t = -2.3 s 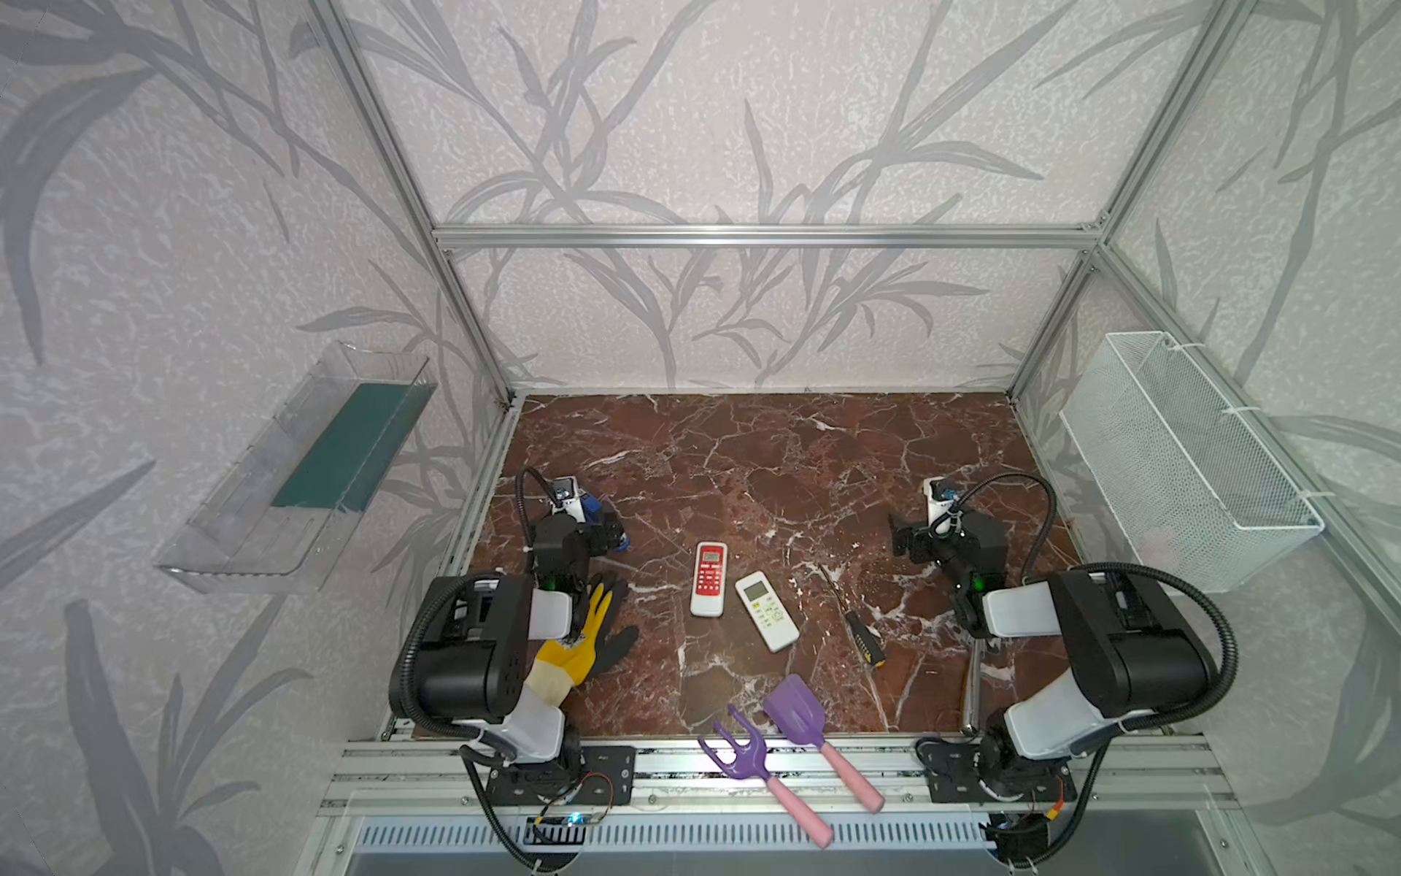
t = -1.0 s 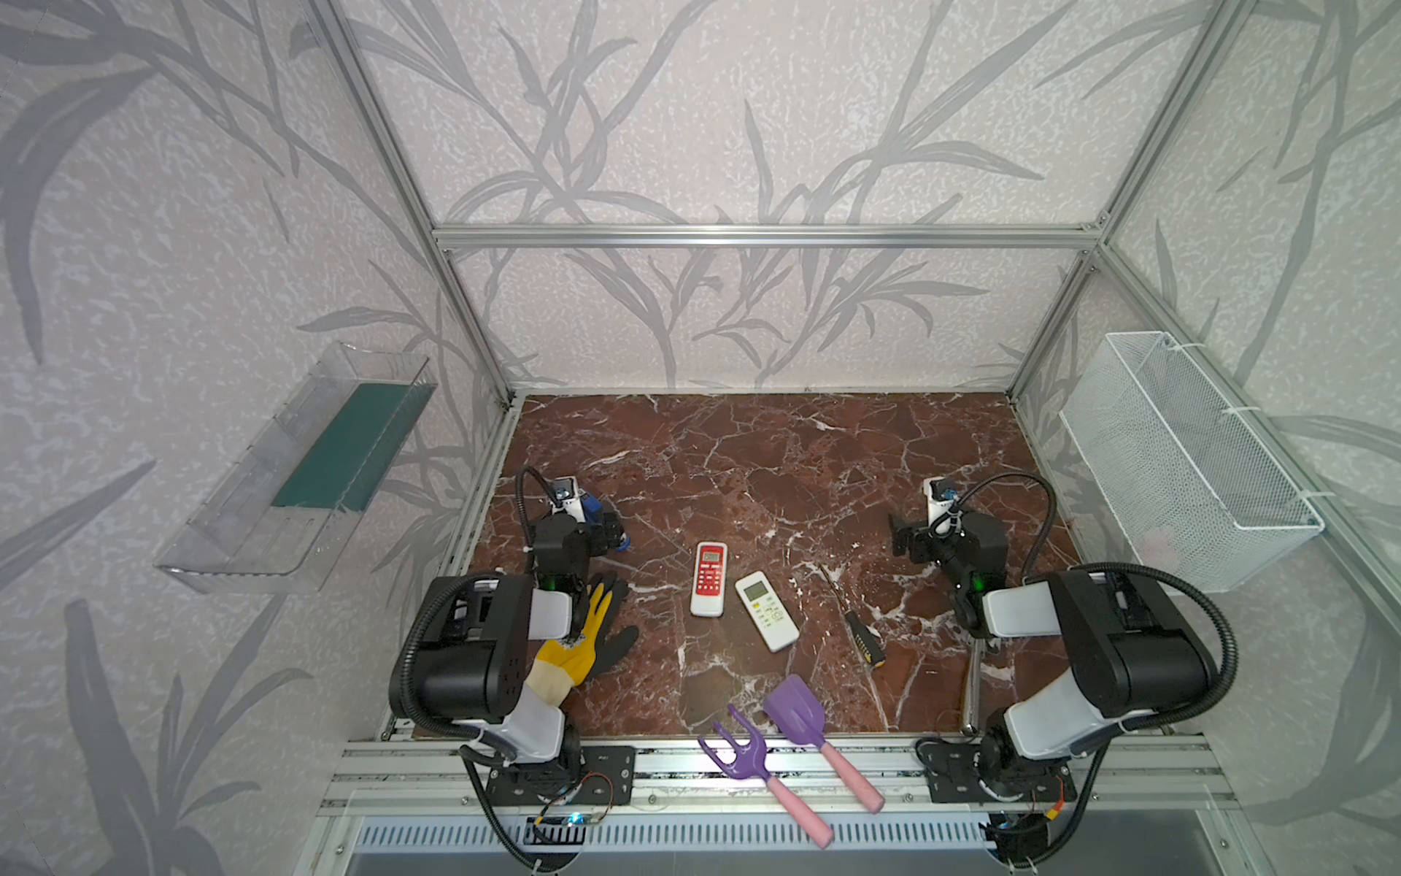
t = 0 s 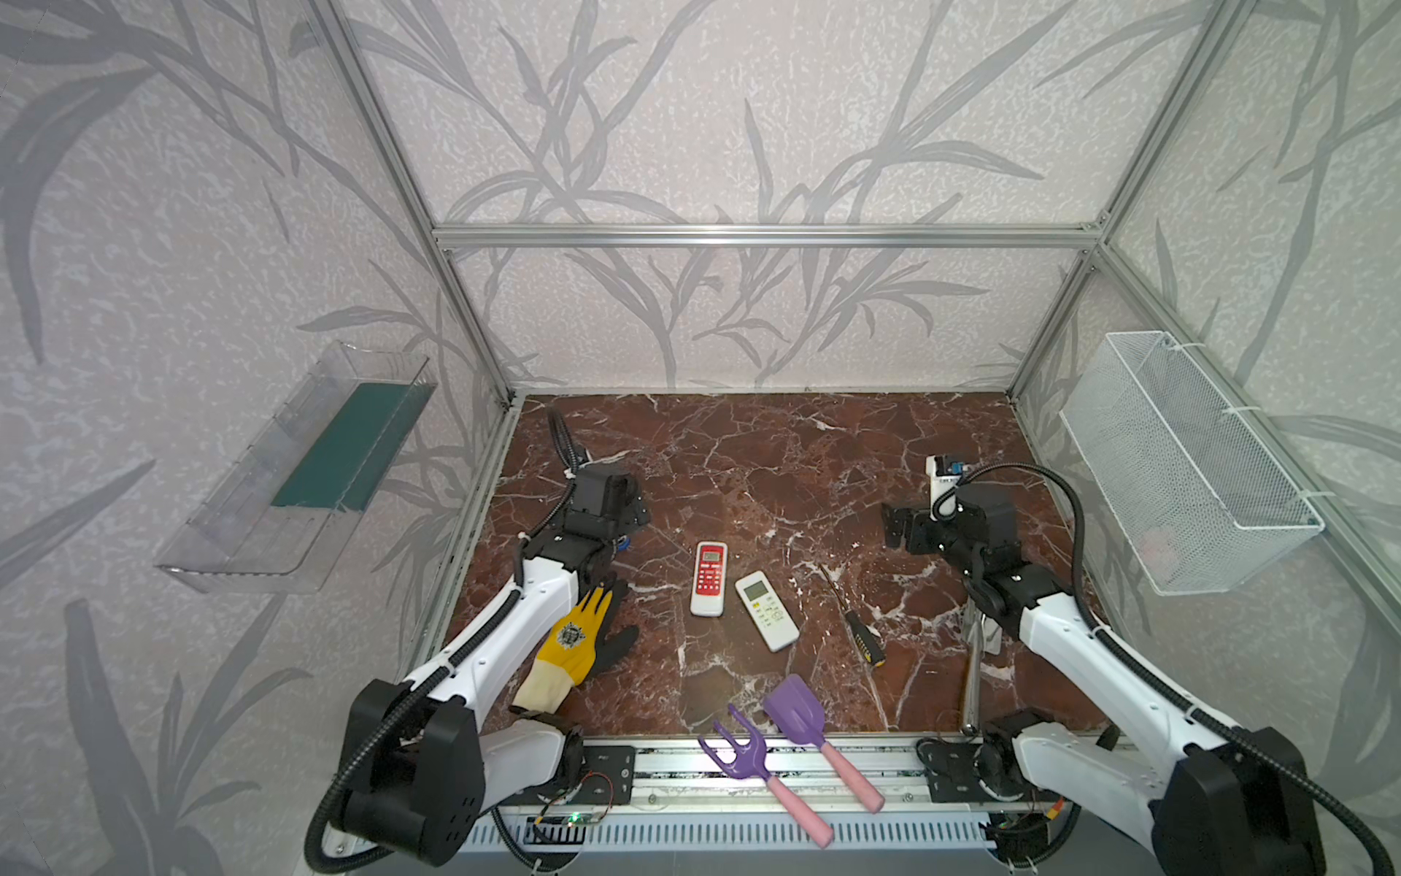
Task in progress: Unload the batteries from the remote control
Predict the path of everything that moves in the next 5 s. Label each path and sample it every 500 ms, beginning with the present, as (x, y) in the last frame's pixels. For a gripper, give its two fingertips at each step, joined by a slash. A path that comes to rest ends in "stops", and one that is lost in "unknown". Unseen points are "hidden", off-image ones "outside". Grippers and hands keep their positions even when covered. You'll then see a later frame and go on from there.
red and white remote control: (707, 578) (707, 578) (707, 578) (707, 578) (707, 578) (707, 574) (725, 557) (737, 543) (744, 530) (746, 517) (753, 507)
robot's left gripper: (574, 510)/(627, 491) (616, 573)/(670, 557) (669, 565)/(718, 558) (692, 556)/(737, 555) (702, 560)/(726, 560) (701, 552)/(726, 551) (717, 525)/(743, 522) (734, 511)/(757, 505) (738, 504)/(760, 497) (731, 498)/(761, 489) (706, 496)/(755, 479)
robot's right gripper: (883, 504)/(934, 501) (874, 546)/(926, 547) (854, 559)/(905, 556) (843, 563)/(892, 556) (837, 565)/(885, 557) (828, 561)/(874, 551) (785, 567)/(821, 546) (762, 554)/(783, 543) (747, 548)/(760, 542) (749, 539)/(755, 536) (772, 532)/(778, 526)

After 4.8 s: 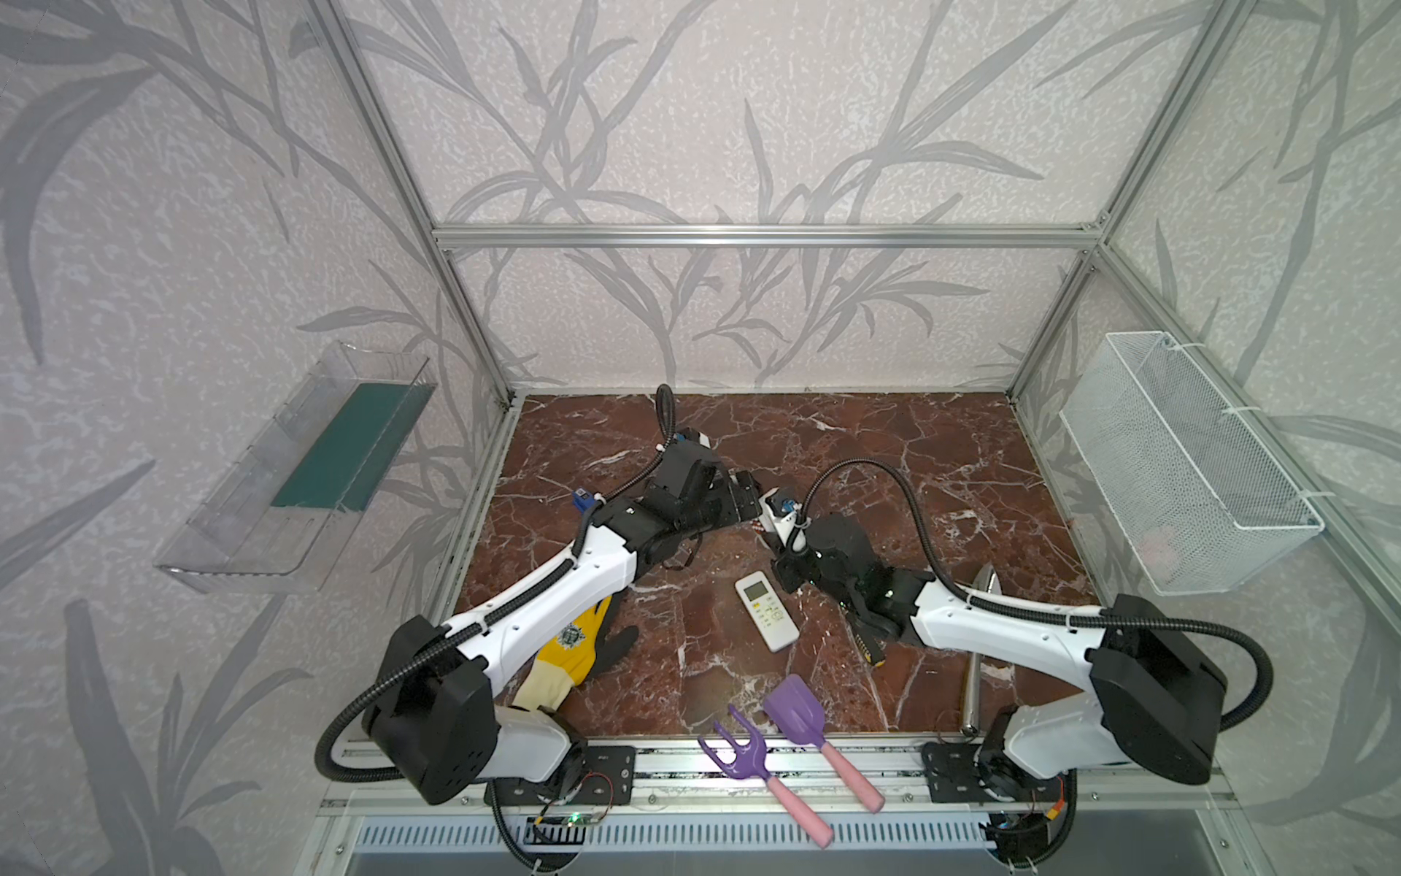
red and white remote control: (753, 510) (753, 502) (751, 497) (743, 497) (724, 505) (737, 508) (749, 500) stops
small white battery cover: hidden (779, 515) (775, 512) (768, 513) (746, 520) (763, 521) (781, 513) (784, 508) stops
robot's left gripper: (714, 504)/(762, 489) (714, 494)/(756, 477) (740, 488)/(749, 483) (738, 486)/(744, 482) (710, 494)/(715, 490) (731, 495)/(735, 493) (741, 484)/(744, 483) stops
robot's right gripper: (761, 535)/(767, 530) (774, 516)/(780, 510) (765, 517)/(771, 512) (755, 526)/(790, 497) (783, 534)/(830, 498) (786, 526)/(814, 522) (775, 515)/(796, 516) (773, 504)/(786, 505) (781, 498)/(788, 499) stops

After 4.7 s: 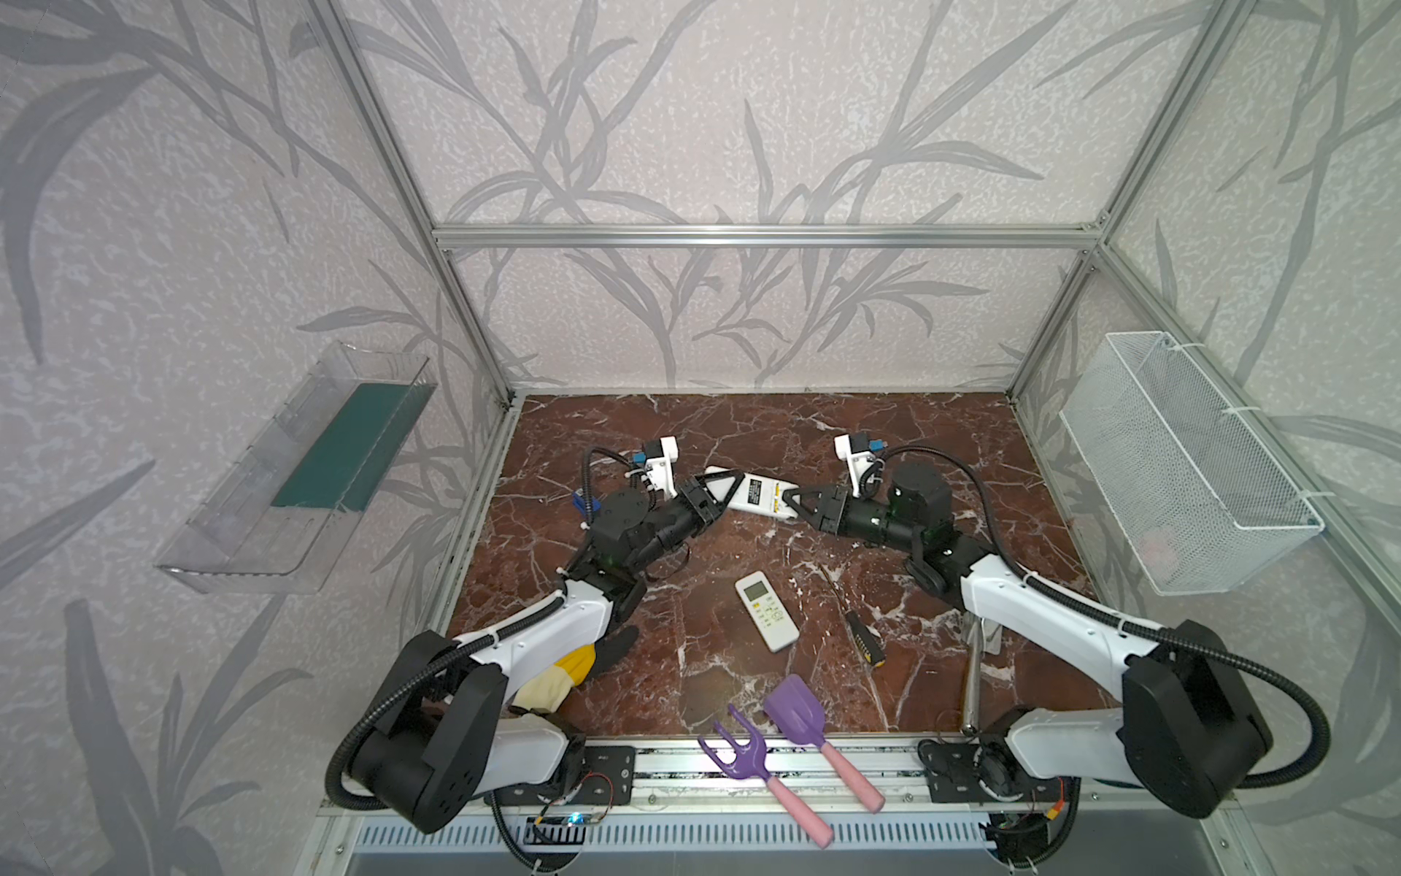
red and white remote control: (753, 493) (751, 488) (749, 488) (744, 497) (742, 509) (743, 513) (742, 516) (743, 521) (745, 529) stops
small white battery cover: (790, 502) (790, 497) (792, 492) (820, 486) (847, 482) hidden (873, 534) (873, 534) hidden hidden hidden
robot's left gripper: (740, 477)/(742, 475) (738, 475)/(739, 472) (737, 475)/(739, 473) (731, 485)/(734, 482) (735, 492)/(739, 490) (735, 495)/(739, 493) (734, 499)/(738, 497) (733, 502)/(737, 500) (739, 515)/(743, 513) (745, 521)/(749, 520) (748, 523)/(752, 522)
robot's right gripper: (785, 495)/(792, 497) (787, 492)/(791, 494) (786, 488)/(787, 488) (806, 477)/(806, 477) (858, 500)/(860, 500) (865, 535)/(866, 535) (870, 525)/(882, 530) (857, 512)/(891, 521) (790, 548)/(817, 521) (753, 561)/(779, 520) (738, 557)/(760, 517)

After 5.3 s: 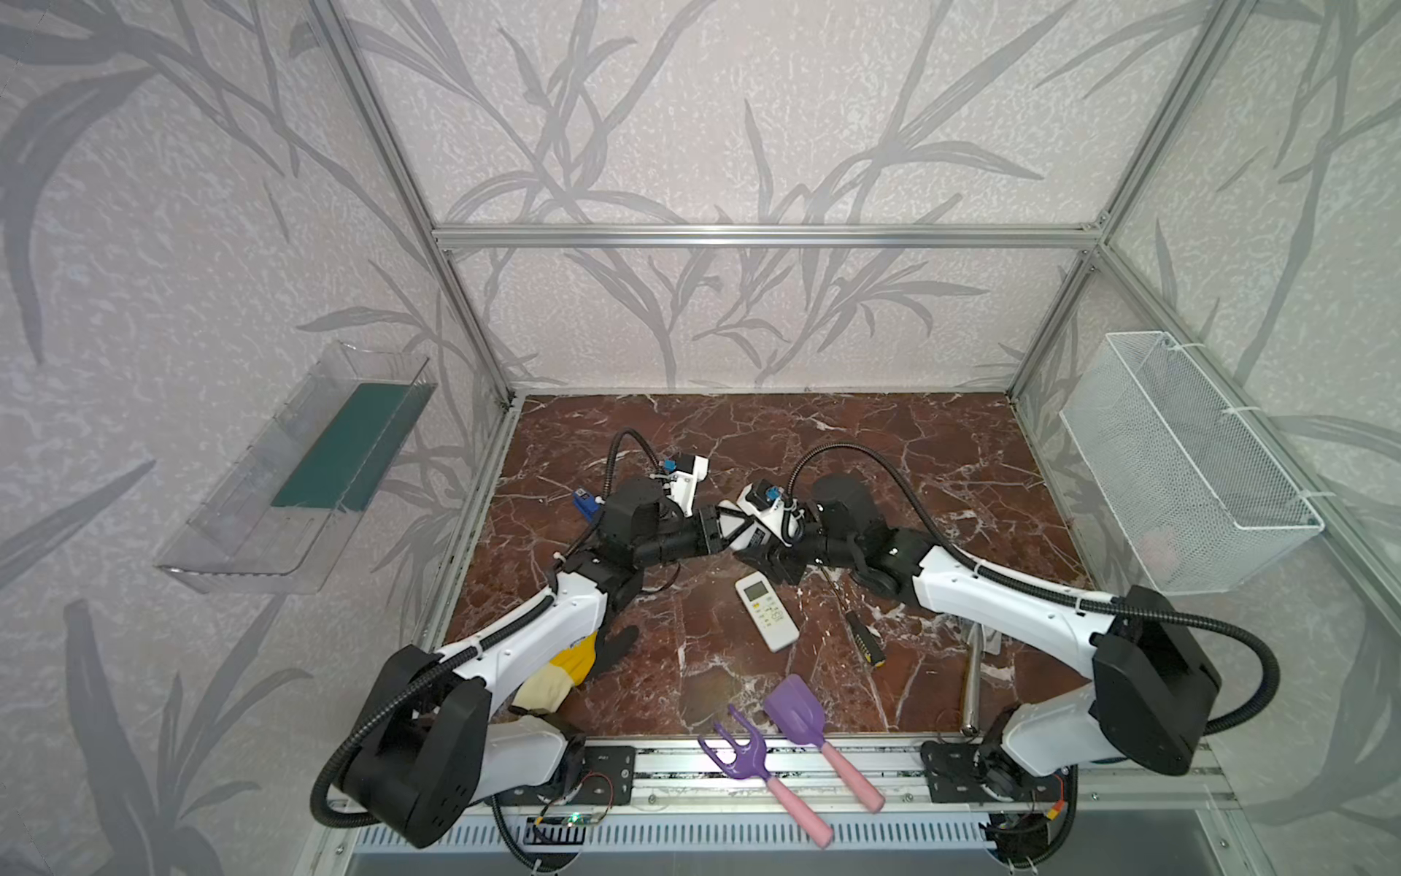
red and white remote control: (749, 537) (753, 532) (781, 512) (772, 527) stops
robot's left gripper: (749, 521)/(752, 520) (744, 520)/(757, 518) (708, 502)/(739, 488) (696, 506)/(727, 490) stops
robot's right gripper: (737, 552)/(752, 524) (738, 549)/(751, 523) (774, 528)/(788, 505) (770, 542)/(780, 518) (766, 552)/(773, 529) (766, 555)/(774, 533) (764, 540)/(784, 528) (759, 536)/(789, 528) (760, 553)/(794, 544) (753, 570)/(787, 558) (802, 580)/(838, 567)

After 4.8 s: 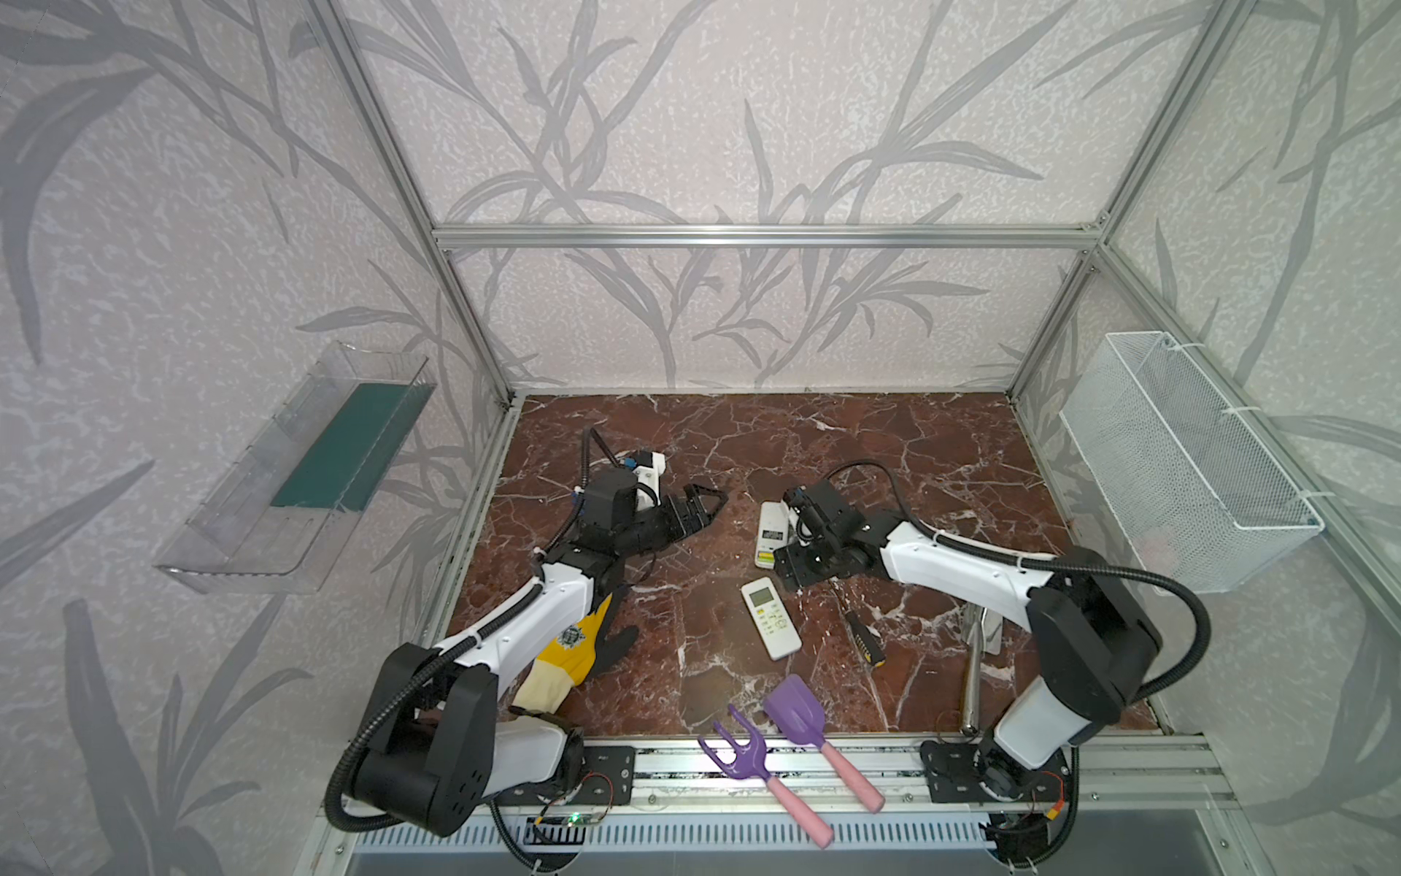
black and yellow screwdriver: (852, 618) (852, 618) (852, 618) (847, 611) (822, 580) (794, 570) (779, 566) (771, 562) (764, 562) (757, 561) (746, 558)
robot's left gripper: (693, 514)/(724, 497) (694, 516)/(724, 500) (696, 515)/(725, 498) (697, 514)/(726, 497) (710, 514)/(736, 499) (745, 528)/(767, 517) (760, 513)/(766, 509) (765, 507)/(765, 507) (761, 506)/(761, 505) (739, 506)/(739, 506) (712, 510)/(712, 510)
robot's right gripper: (776, 571)/(812, 558) (844, 623)/(878, 613) (854, 639)/(873, 634) (855, 640)/(867, 636) (823, 603)/(833, 597) (795, 592)/(804, 587) (781, 589)/(790, 583) (774, 588)/(783, 582) (769, 588)/(783, 577) (781, 564)/(804, 540) (776, 594)/(795, 562)

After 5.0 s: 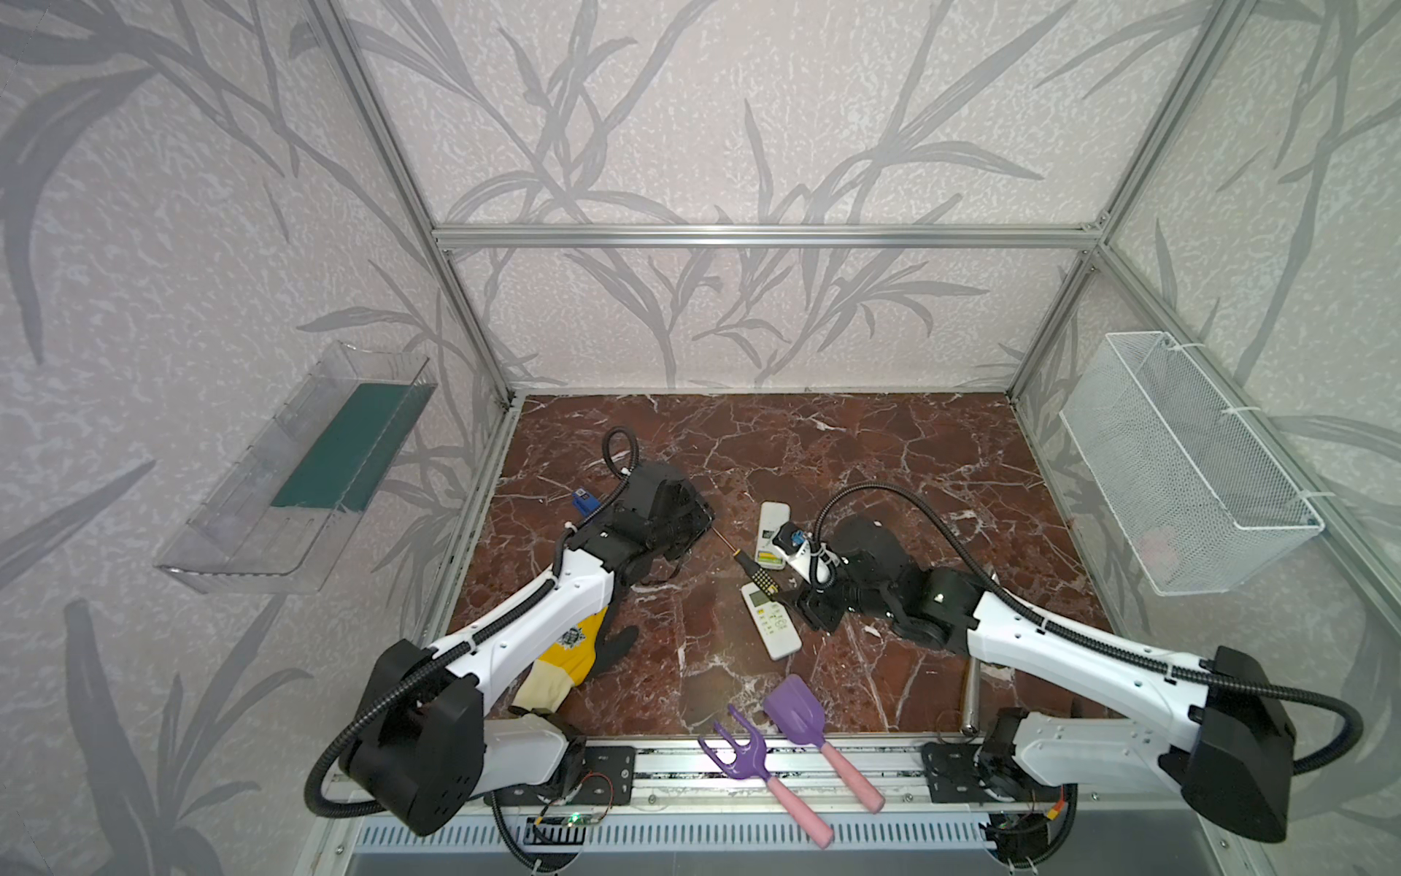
black and yellow screwdriver: (746, 558) (746, 556) (752, 549) (757, 545) (757, 545) (759, 545) (780, 555) (821, 560) (832, 568) stops
robot's left gripper: (712, 510)/(712, 510) (711, 510)/(711, 510) (715, 505)/(715, 504) (715, 504)/(715, 504) (716, 504)/(716, 503) (716, 505)/(716, 504) (697, 531)/(720, 494) (711, 549)/(744, 525) (743, 535)/(786, 530) (753, 520)/(797, 525) (753, 519)/(789, 526)
robot's right gripper: (776, 594)/(795, 562) (770, 601)/(787, 570) (763, 586)/(779, 560) (768, 571)/(781, 551) (766, 573)/(775, 557) (769, 569)/(776, 557) (793, 580)/(800, 568) (841, 584)/(851, 574) (856, 589)/(867, 580) stops

